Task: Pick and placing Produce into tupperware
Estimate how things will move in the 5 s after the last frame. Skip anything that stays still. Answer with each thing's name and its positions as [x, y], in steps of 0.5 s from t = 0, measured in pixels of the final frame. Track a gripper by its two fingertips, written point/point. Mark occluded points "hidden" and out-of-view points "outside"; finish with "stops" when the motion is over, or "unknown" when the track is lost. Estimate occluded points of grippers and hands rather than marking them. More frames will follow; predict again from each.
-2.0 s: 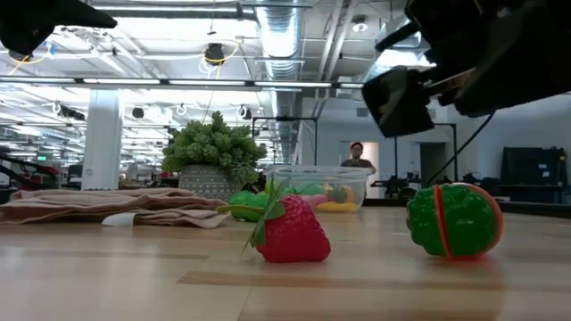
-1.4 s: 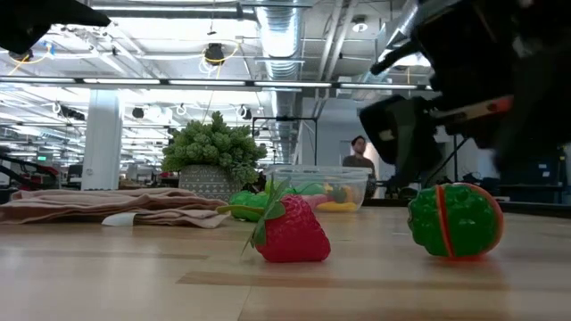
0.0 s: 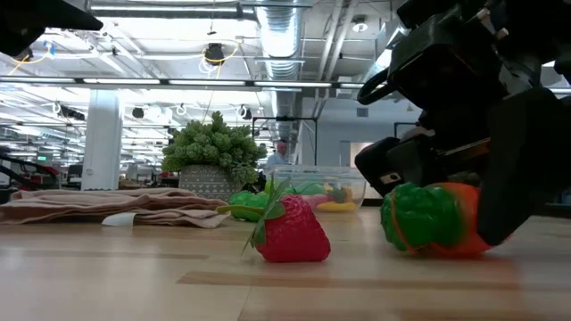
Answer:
orange toy carrot: [446, 219] [441, 205] [384, 118] [327, 30] [333, 5] [341, 31] [337, 75] [326, 117] [317, 149] [312, 153] [319, 167]
robot's left gripper: [103, 26]/outside [103, 28]/outside [101, 30]/outside [101, 30]/outside [103, 28]/outside [107, 25]/outside [111, 20]/outside [113, 16]/outside [114, 16]/outside [119, 17]/outside [121, 22]/outside
robot's right gripper: [480, 240]/[420, 245] [456, 218]/[404, 230] [367, 121]/[340, 146] [313, 19]/[304, 43] outside/[317, 5] [329, 27]/[329, 42] [328, 59]/[331, 71] [311, 114]/[317, 124] [304, 154]/[312, 162] [297, 147]/[305, 155] [298, 145]/[309, 155]

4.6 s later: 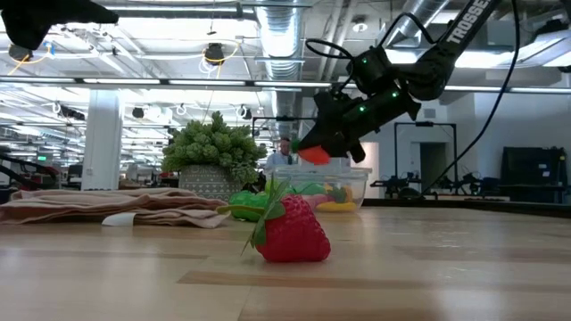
orange toy carrot: [311, 152] [320, 170] [329, 188] stops
robot's left gripper: [120, 19]/outside [120, 24]/outside [115, 27]/outside [123, 37]/[122, 11] [152, 53]/[151, 36] [180, 94]/[166, 87] [243, 119]/[227, 120] [263, 157]/[244, 162] [271, 160]/[248, 164] [288, 161]/[267, 164] [286, 185]/[265, 188]
robot's right gripper: [298, 148]/[307, 156] [297, 139]/[308, 150] [299, 76]/[304, 96] [324, 18]/[321, 48] outside/[359, 45] [408, 16]/[396, 64] [474, 33]/[458, 83] [514, 27]/[493, 79] [513, 24]/[494, 73] [503, 32]/[487, 77] [499, 43]/[485, 83]

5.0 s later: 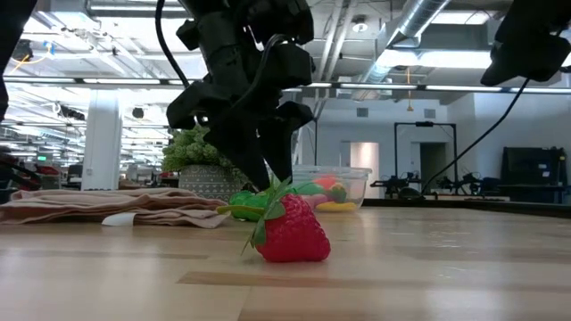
green toy cucumber: [268, 204] [268, 204] [268, 204] [268, 205] [268, 206] [268, 206] [268, 205] [281, 193] [321, 149] [343, 114] [316, 133]
robot's left gripper: [286, 185]/[265, 188] [287, 185]/[265, 187] [266, 202]/[244, 204] [268, 206]/[247, 208] [268, 212]/[247, 215] [266, 213]/[249, 215] [266, 213]/[252, 214] [271, 211]/[259, 212] [332, 150]/[326, 147] [345, 120]/[351, 115] [311, 142]/[320, 138]
robot's right gripper: [499, 43]/[485, 83] [494, 50]/[482, 87] [487, 51]/[477, 86] [468, 59]/[463, 90] [468, 59]/[463, 90] [468, 59]/[463, 90] [468, 59]/[463, 90] [468, 59]/[463, 90] [470, 62]/[465, 92] stops

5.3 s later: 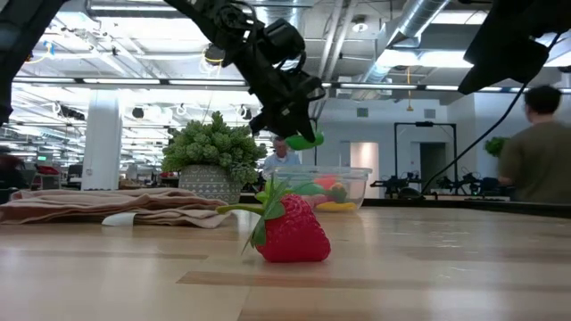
green toy cucumber: [304, 140] [306, 139] [314, 135] [318, 142] [318, 158] [318, 160] [321, 179] [318, 183] stops
robot's left gripper: [303, 146]/[312, 142] [304, 146]/[312, 143] [314, 140]/[320, 137] [318, 144]/[324, 142] [319, 165]/[326, 163] [318, 166]/[325, 164] [319, 166]/[327, 162] [334, 140]/[343, 131] [328, 74]/[319, 46] [247, 113]/[228, 85] [239, 174]/[238, 165]
robot's right gripper: [466, 64]/[461, 91] [465, 64]/[460, 91] [458, 64]/[455, 90] [454, 64]/[452, 89] [456, 65]/[454, 90] [458, 71]/[456, 93] [457, 69]/[455, 92] [456, 69]/[455, 92] [456, 68]/[455, 92] [458, 72]/[456, 94] [460, 75]/[458, 96]

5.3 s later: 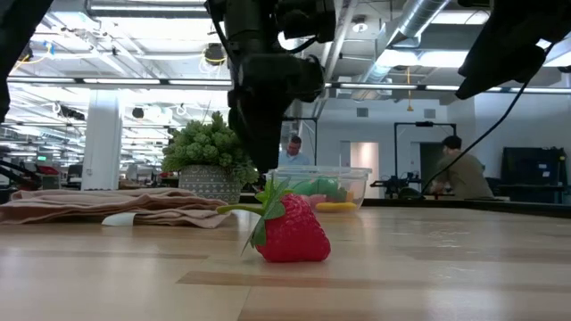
robot's left gripper: [262, 173]/[269, 169] [274, 171]/[286, 170] [277, 185]/[291, 185] [278, 186]/[292, 184] [268, 187]/[283, 185] [269, 186]/[282, 185] [273, 185]/[278, 184] [265, 184]/[266, 188] [277, 192]/[279, 194] [270, 218]/[269, 224] [270, 218]/[270, 224]

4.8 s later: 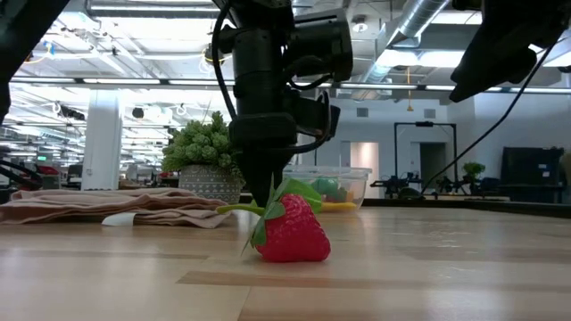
light green toy pepper: [289, 200] [290, 200] [322, 165] [345, 114] [316, 125] [313, 129] [310, 134] [307, 146] [302, 174] [300, 181] [300, 181]
robot's left gripper: [270, 218]/[270, 224] [269, 219]/[270, 223] [305, 188]/[310, 187] [330, 128]/[341, 126] [302, 138]/[314, 139] [295, 142]/[305, 143] [296, 142]/[304, 143] [296, 160]/[302, 162] [295, 161]/[301, 163] [296, 150]/[303, 152] [311, 71]/[317, 60]

